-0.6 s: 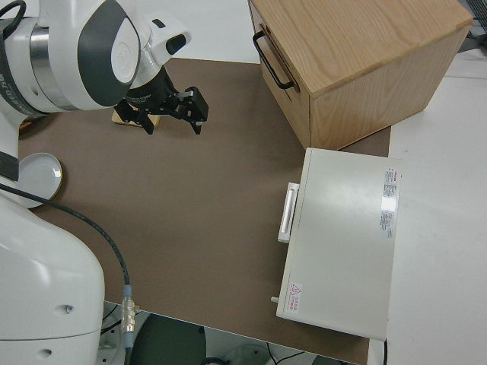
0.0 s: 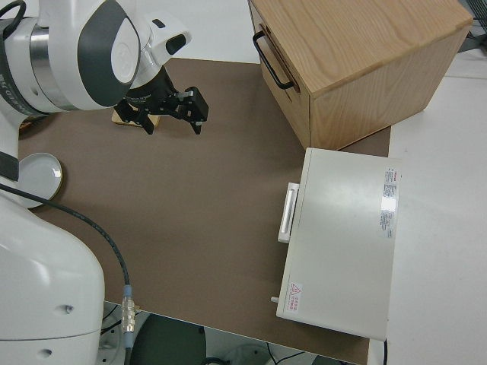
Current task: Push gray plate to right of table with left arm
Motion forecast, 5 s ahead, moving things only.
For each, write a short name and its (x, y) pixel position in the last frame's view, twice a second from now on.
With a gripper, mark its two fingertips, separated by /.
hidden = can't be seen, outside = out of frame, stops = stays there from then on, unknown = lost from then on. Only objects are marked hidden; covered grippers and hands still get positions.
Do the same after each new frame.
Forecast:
gray plate: (34, 180) (34, 180) (34, 180) (34, 180) (34, 180) (34, 181) (34, 181) (34, 182) (55, 186) (87, 192) (119, 196)
left gripper: outside outside outside outside outside outside outside (9, 184)/(11, 182) (32, 188)/(34, 185) (65, 193)/(67, 190) (95, 199)/(98, 195)

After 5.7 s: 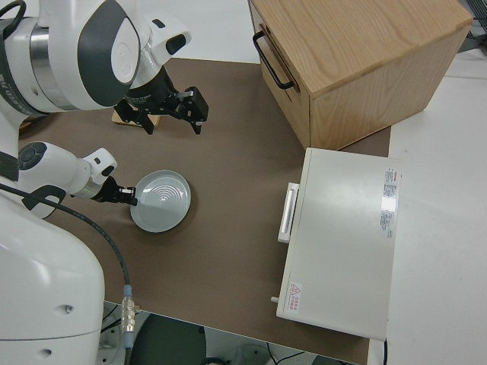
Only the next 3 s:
left gripper: (135, 205)/(138, 202) (143, 205)/(145, 202) (121, 194)/(133, 192) (87, 178)/(113, 179) outside outside outside

